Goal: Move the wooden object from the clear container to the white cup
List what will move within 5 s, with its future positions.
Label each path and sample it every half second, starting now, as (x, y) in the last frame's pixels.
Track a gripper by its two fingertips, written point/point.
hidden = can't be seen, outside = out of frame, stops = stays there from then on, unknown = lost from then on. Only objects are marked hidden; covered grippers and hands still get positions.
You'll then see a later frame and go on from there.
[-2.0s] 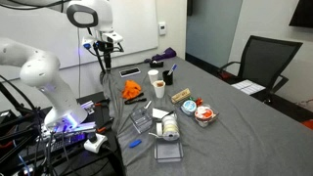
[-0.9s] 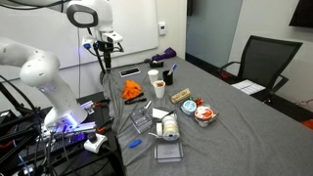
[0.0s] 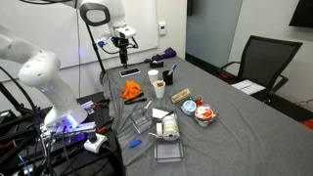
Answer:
gripper: (127, 68)/(127, 61) (147, 64)/(147, 56) (163, 63)/(161, 56) (168, 64)/(165, 57) (170, 66)/(166, 60) (177, 77)/(174, 71) (184, 86)/(181, 79) (186, 91)/(184, 84) (188, 94)/(185, 87) (188, 96)/(186, 91) (187, 96)/(186, 91)

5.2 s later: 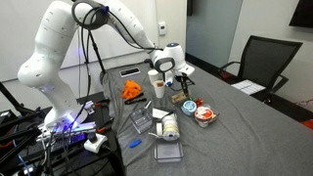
wooden block: (181, 96) (181, 96) (181, 96) (182, 96) (182, 96) (182, 96) (182, 96) (183, 95) (184, 92) (186, 85) (183, 75)
gripper: (187, 96)/(186, 91) (188, 95)/(187, 91) (189, 96)/(187, 88) (189, 96)/(187, 88) (189, 96)/(188, 90) (189, 97)/(188, 89) (189, 98)/(188, 91) (189, 97)/(188, 92) (191, 94)/(190, 88) (193, 88)/(193, 83) (190, 77)/(191, 72)

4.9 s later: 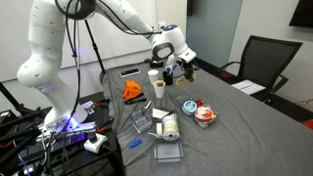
wooden block: (185, 79) (178, 67) (170, 64) (166, 68) (162, 70) (162, 68) (161, 68) (160, 68) (157, 67) (155, 65) (153, 63)
gripper: (192, 81)/(193, 76) (184, 66)/(184, 60) (179, 65)/(178, 59) (174, 70)/(173, 63) (171, 69)/(169, 63) (168, 66)/(165, 59) (168, 65)/(165, 58) (166, 63)/(162, 56) (161, 61)/(157, 56) (158, 60)/(152, 56) (156, 58)/(150, 54)

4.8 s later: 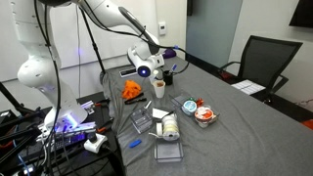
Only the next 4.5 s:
wooden block: (154, 64) (153, 63) (152, 63) (152, 63) (152, 64) (152, 66) (153, 69) (153, 71) stops
gripper: (157, 59)/(151, 55) (155, 58)/(149, 55) (154, 59)/(148, 57) (155, 59)/(149, 58) (156, 61)/(149, 60) (156, 63)/(150, 62) (157, 64)/(150, 63) (158, 64)/(148, 63) (158, 63)/(148, 61) (156, 63)/(145, 60)

